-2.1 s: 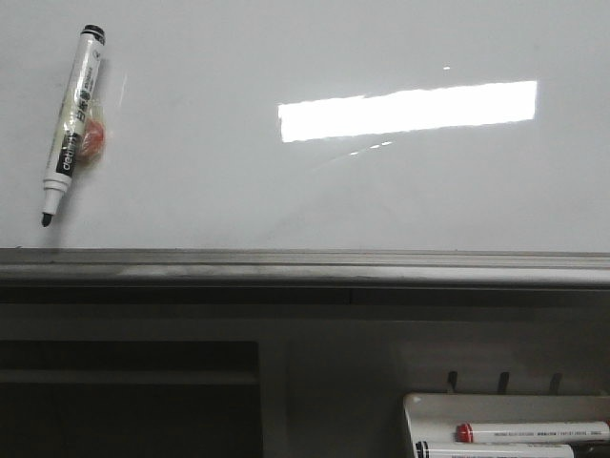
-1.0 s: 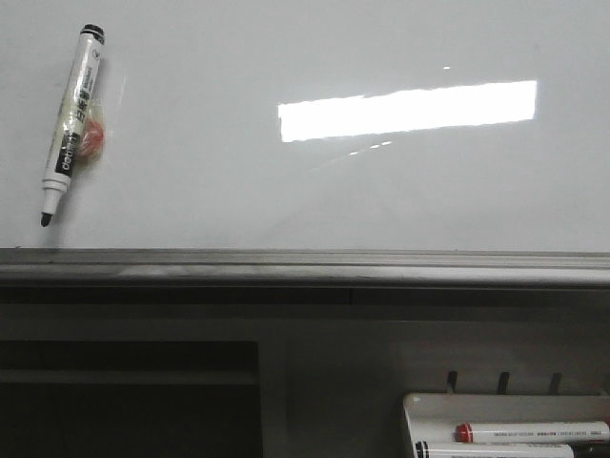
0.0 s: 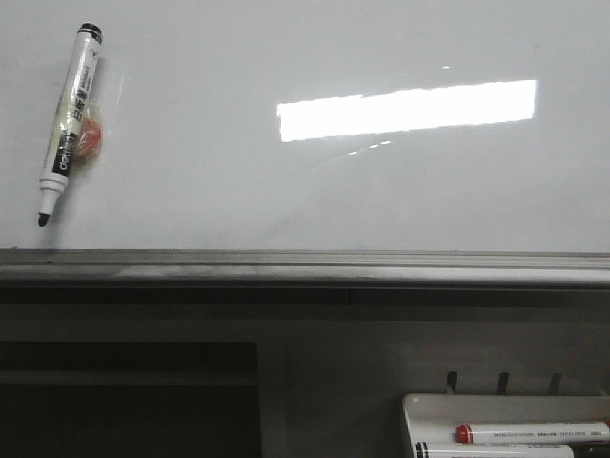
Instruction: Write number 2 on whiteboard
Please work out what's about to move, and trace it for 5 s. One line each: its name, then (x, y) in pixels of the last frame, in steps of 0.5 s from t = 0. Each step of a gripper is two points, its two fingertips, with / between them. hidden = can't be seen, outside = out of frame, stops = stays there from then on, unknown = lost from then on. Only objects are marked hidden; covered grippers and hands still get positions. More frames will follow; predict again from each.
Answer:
black whiteboard marker with taped red magnet: (73, 124) (73, 124) (73, 124) (73, 124) (107, 110) (149, 92) (213, 143) (224, 157) (224, 148) (225, 136) (226, 125)
left gripper: outside outside (55, 129)/(0, 107) (105, 167)/(37, 113) (121, 177)/(66, 125) (127, 178)/(91, 137) (165, 240)/(136, 181) (170, 255)/(143, 192) outside outside outside
right gripper: outside outside outside outside outside outside (416, 107)/(398, 52) (290, 168)/(270, 124) (257, 170)/(238, 129) (260, 152)/(242, 111) (263, 134)/(245, 93)

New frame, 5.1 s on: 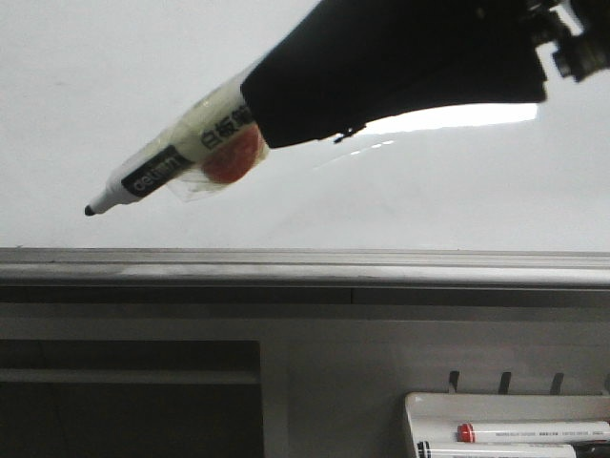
black whiteboard marker with taped red magnet: (226, 122) (231, 111) (233, 106) (277, 108) (267, 114) (274, 69) (283, 60) (286, 56) (289, 61) (305, 126) (311, 165)
right gripper: (263, 131)/(246, 90) (266, 120)/(248, 79) (268, 116)/(250, 75) (309, 117)/(296, 79) (299, 126)/(289, 89) (305, 81)/(298, 44) (311, 68)/(303, 37) (310, 62)/(302, 35) (312, 66)/(304, 40) (332, 131)/(321, 105) (336, 174)/(326, 146)

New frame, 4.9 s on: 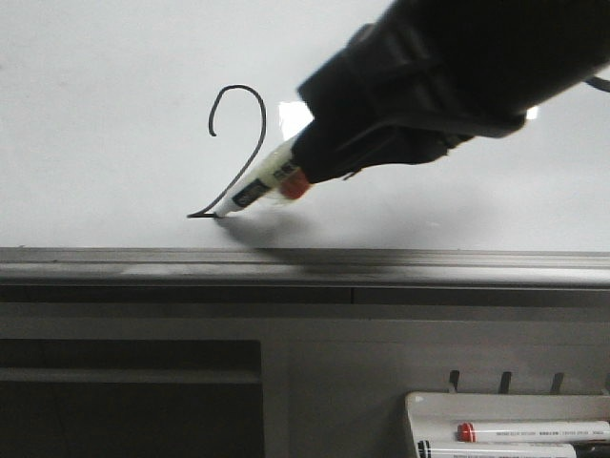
black whiteboard marker with taped red magnet: (282, 166) (366, 152) (330, 130) (243, 112) (178, 92) (163, 79) (148, 65) (136, 88) (126, 135) stops
left gripper: outside outside outside outside (133, 139)/(94, 77) (141, 139)/(102, 88) (149, 139)/(109, 99) (151, 155)/(127, 108) (149, 181)/(152, 116) (148, 181)/(150, 116) outside
right gripper: (306, 175)/(295, 147) (395, 161)/(385, 133) (362, 135)/(349, 105) (276, 111)/(257, 76) (212, 86)/(188, 49) (193, 62)/(172, 30) (175, 38)/(155, 10) outside outside outside outside

